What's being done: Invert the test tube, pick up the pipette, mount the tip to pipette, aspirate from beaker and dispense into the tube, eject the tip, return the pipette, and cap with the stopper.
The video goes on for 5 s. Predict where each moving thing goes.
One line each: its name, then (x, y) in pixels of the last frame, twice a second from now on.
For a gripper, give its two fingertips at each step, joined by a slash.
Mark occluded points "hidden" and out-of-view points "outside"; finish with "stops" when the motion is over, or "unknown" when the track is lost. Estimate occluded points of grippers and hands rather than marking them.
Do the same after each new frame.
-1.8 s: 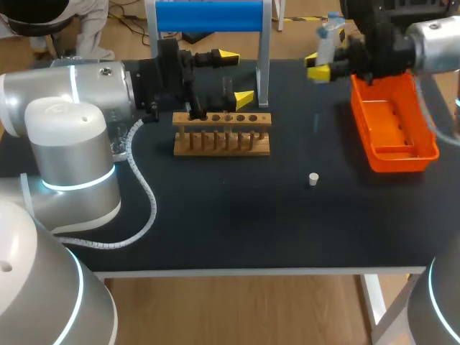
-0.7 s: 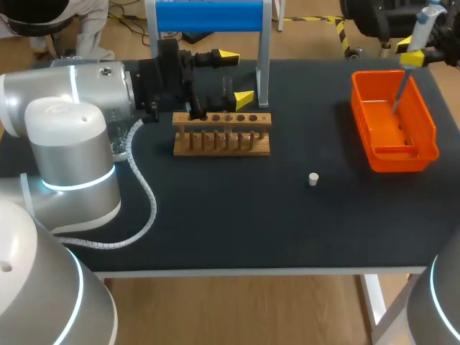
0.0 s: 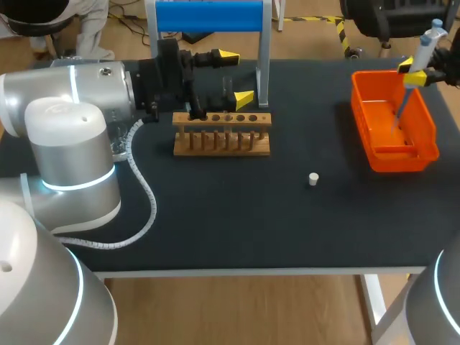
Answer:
robot's left gripper: (240, 59)/(253, 92) (240, 59)/(253, 92) (240, 59)/(253, 92) (240, 59)/(253, 92) (240, 59)/(253, 92) (247, 55)/(260, 86) (287, 40)/(305, 67) (342, 23)/(359, 49) (381, 27)/(386, 33) (390, 32)/(390, 32) (408, 29)/(408, 29)

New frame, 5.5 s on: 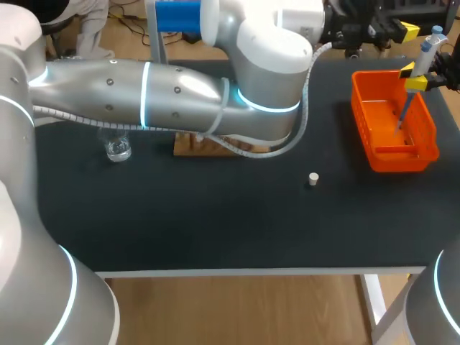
white and blue pipette: (419, 74) (419, 74) (419, 74) (419, 75) (418, 77) (417, 80) (417, 82) (416, 84) (416, 86) (415, 89) (415, 85)
clear pipette tip: (395, 134) (395, 134) (395, 134) (395, 133) (395, 135) (395, 135) (395, 136) (395, 138) (391, 139) stops
robot's left gripper: (419, 30)/(419, 30) (427, 31)/(427, 31) (430, 32)/(430, 32) (429, 37)/(429, 37) (427, 41)/(427, 41) (427, 44)/(427, 44) (426, 47)/(426, 47) (424, 51)/(424, 51) (426, 55)/(426, 55) (426, 59)/(426, 59) (428, 42)/(428, 42)

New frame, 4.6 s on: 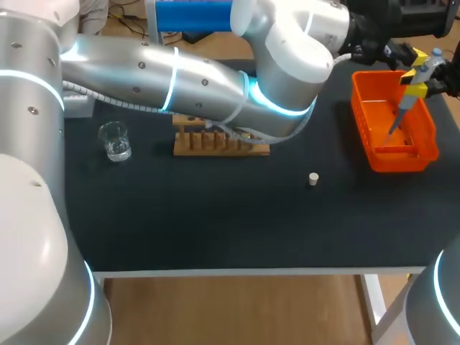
clear pipette tip: (386, 141) (389, 138) (389, 138) (390, 138) (391, 138) (394, 139) (399, 140) (405, 142) (407, 142) stops
robot's left gripper: (426, 59)/(426, 59) (430, 39)/(430, 39) (430, 37)/(430, 37) (429, 45)/(429, 45) (426, 52)/(426, 52) (422, 57)/(422, 57) (422, 63)/(422, 63) (424, 70)/(424, 70) (422, 57)/(422, 57) (417, 53)/(417, 53) (418, 55)/(418, 55)

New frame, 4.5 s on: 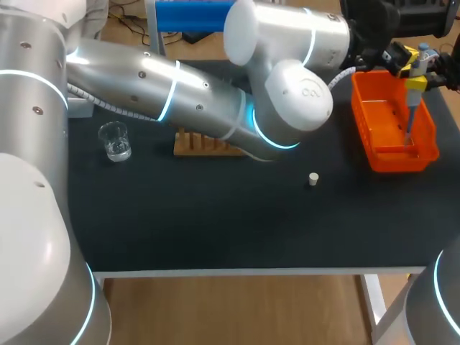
robot's left gripper: (417, 53)/(417, 53) (418, 55)/(418, 55) (419, 60)/(419, 60) (421, 63)/(421, 63) (422, 68)/(422, 68) (414, 58)/(414, 58) (413, 54)/(413, 54) (415, 52)/(415, 52) (418, 57)/(418, 57) (420, 60)/(420, 60) (421, 66)/(421, 66)

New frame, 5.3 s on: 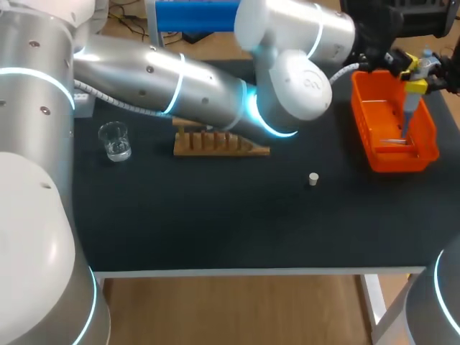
white and blue pipette: (415, 91) (415, 90) (415, 89) (415, 88) (415, 88) (415, 88) (415, 88) (415, 88) (415, 88) (416, 85) (417, 82)
robot's left gripper: (417, 62)/(417, 62) (420, 40)/(420, 40) (403, 14)/(416, 33) (373, 11)/(388, 37) (346, 21)/(355, 49) (313, 50)/(326, 79) (286, 68)/(298, 96) (272, 71)/(284, 100) (273, 71)/(284, 99) (275, 72)/(287, 99) (276, 71)/(288, 99)

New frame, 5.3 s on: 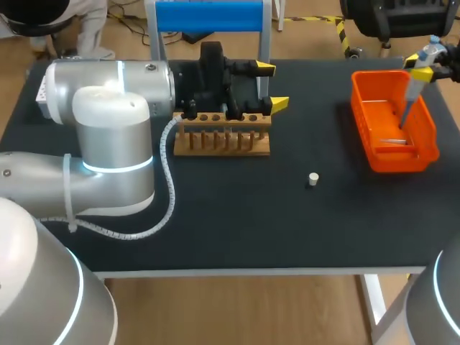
white and blue pipette: (418, 80) (402, 73) (371, 70) (342, 72) (317, 82) (295, 89) (282, 90) (280, 88) (278, 86) stops
robot's left gripper: (276, 71)/(288, 98) (276, 71)/(288, 98) (276, 71)/(288, 98) (276, 71)/(288, 98) (276, 71)/(288, 98) (276, 71)/(288, 98) (276, 71)/(288, 98) (281, 83)/(285, 92) (280, 84)/(283, 92) stops
robot's right gripper: (408, 72)/(404, 65) (392, 66)/(387, 58) (356, 62)/(352, 54) (329, 61)/(325, 53) (300, 74)/(297, 66) (276, 81)/(273, 72) (263, 81)/(262, 72) (262, 77)/(260, 68) (259, 78)/(258, 68) (272, 92)/(266, 62) (323, 82)/(316, 54)

